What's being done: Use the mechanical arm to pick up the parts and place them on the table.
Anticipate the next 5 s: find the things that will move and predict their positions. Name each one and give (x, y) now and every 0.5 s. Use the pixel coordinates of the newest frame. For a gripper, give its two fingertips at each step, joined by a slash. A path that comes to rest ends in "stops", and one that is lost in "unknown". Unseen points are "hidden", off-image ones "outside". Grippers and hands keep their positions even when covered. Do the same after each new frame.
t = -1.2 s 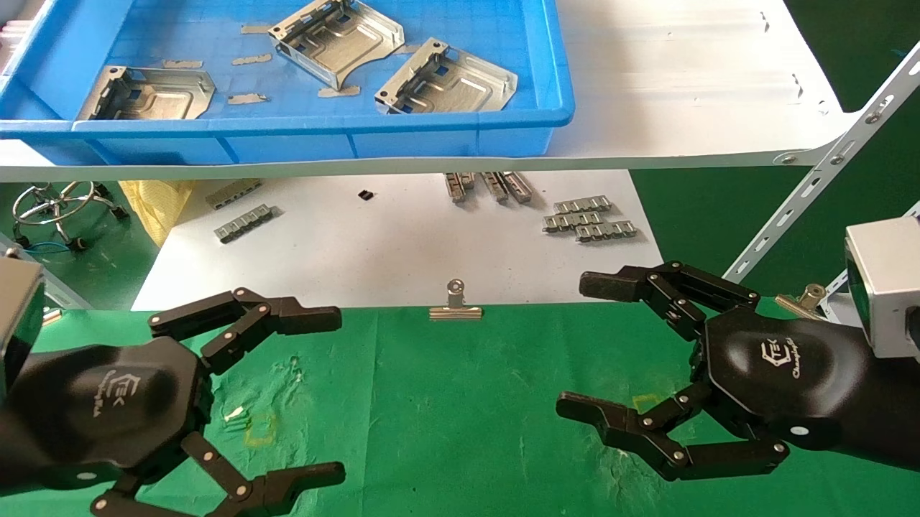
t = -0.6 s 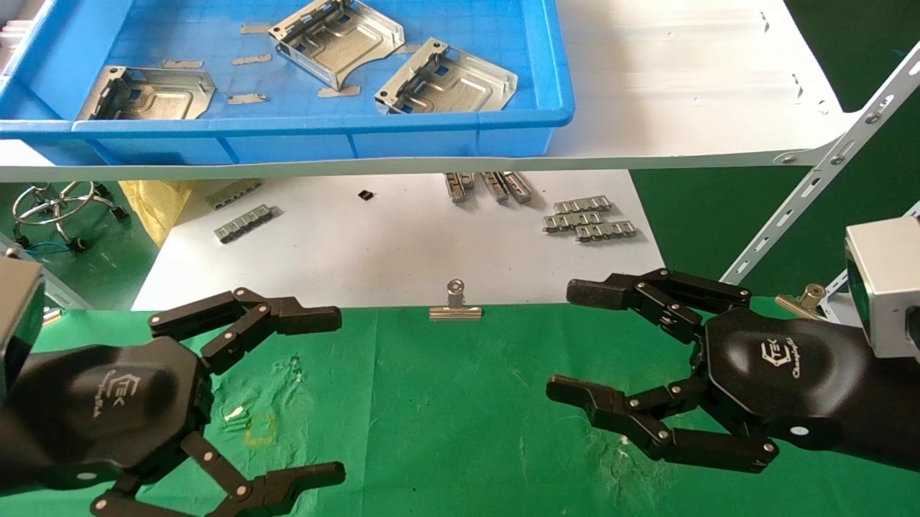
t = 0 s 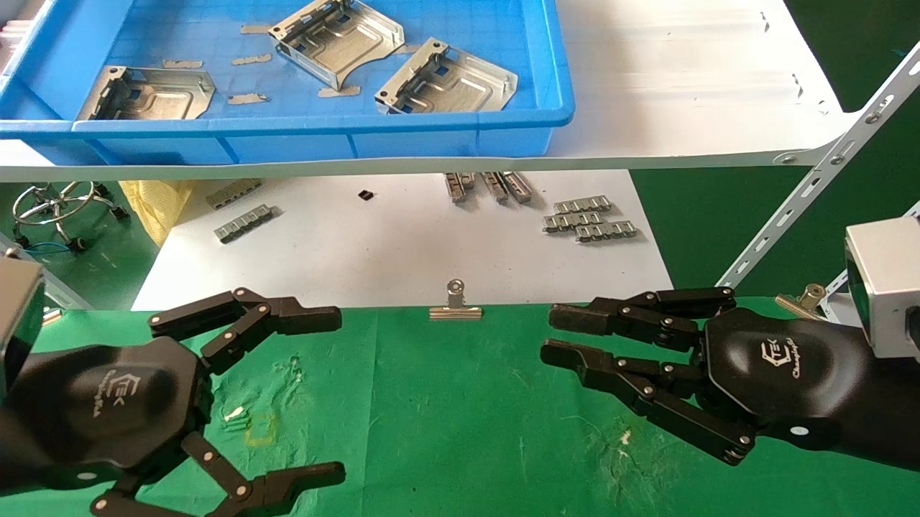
stamped metal bracket: (336, 39) (336, 39) (336, 39) (336, 39) (337, 39) (340, 38) (346, 27) (349, 67) (331, 218) (287, 329) (251, 418)
robot's left gripper: (338, 456)/(336, 330) (357, 262)/(333, 169) (377, 43)/outside (357, 32)/outside (344, 33)/(297, 1) (330, 27)/(299, 8) outside (360, 10)/(355, 1) (306, 181)/(304, 170) (266, 329)/(266, 319) (262, 377)/(263, 367)
robot's right gripper: (592, 352)/(597, 319) (591, 339)/(592, 330) (592, 337)/(592, 332) (592, 337)/(592, 332) (592, 337)/(592, 332) (592, 337)/(592, 332) (591, 337)/(592, 332) (592, 347)/(595, 323) (598, 370)/(606, 306) (607, 386)/(616, 298) (609, 389)/(619, 296)

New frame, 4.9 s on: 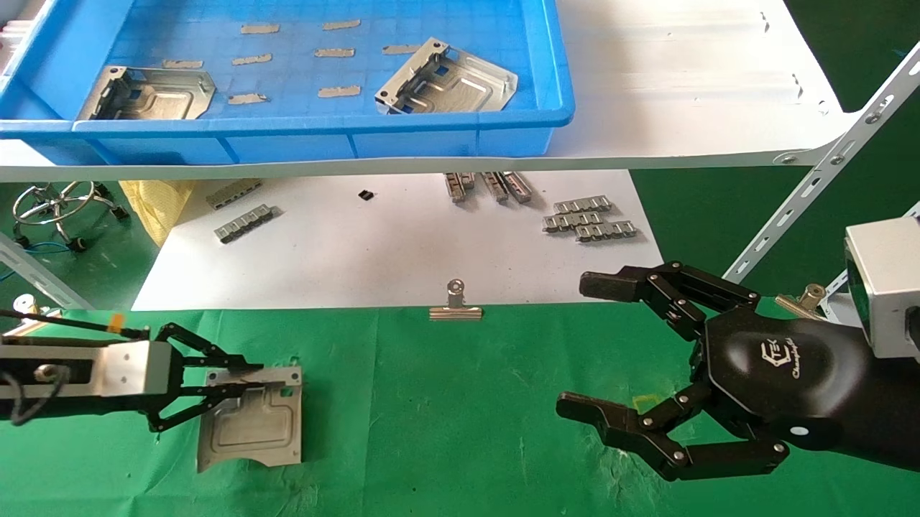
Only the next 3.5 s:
robot's left gripper: (260, 374)/(261, 364) (276, 369)/(276, 352) (281, 361)/(270, 324) (289, 356)/(273, 300) (303, 346)/(285, 280) (318, 356)/(302, 277) (333, 417)/(326, 309) (340, 479)/(341, 343)

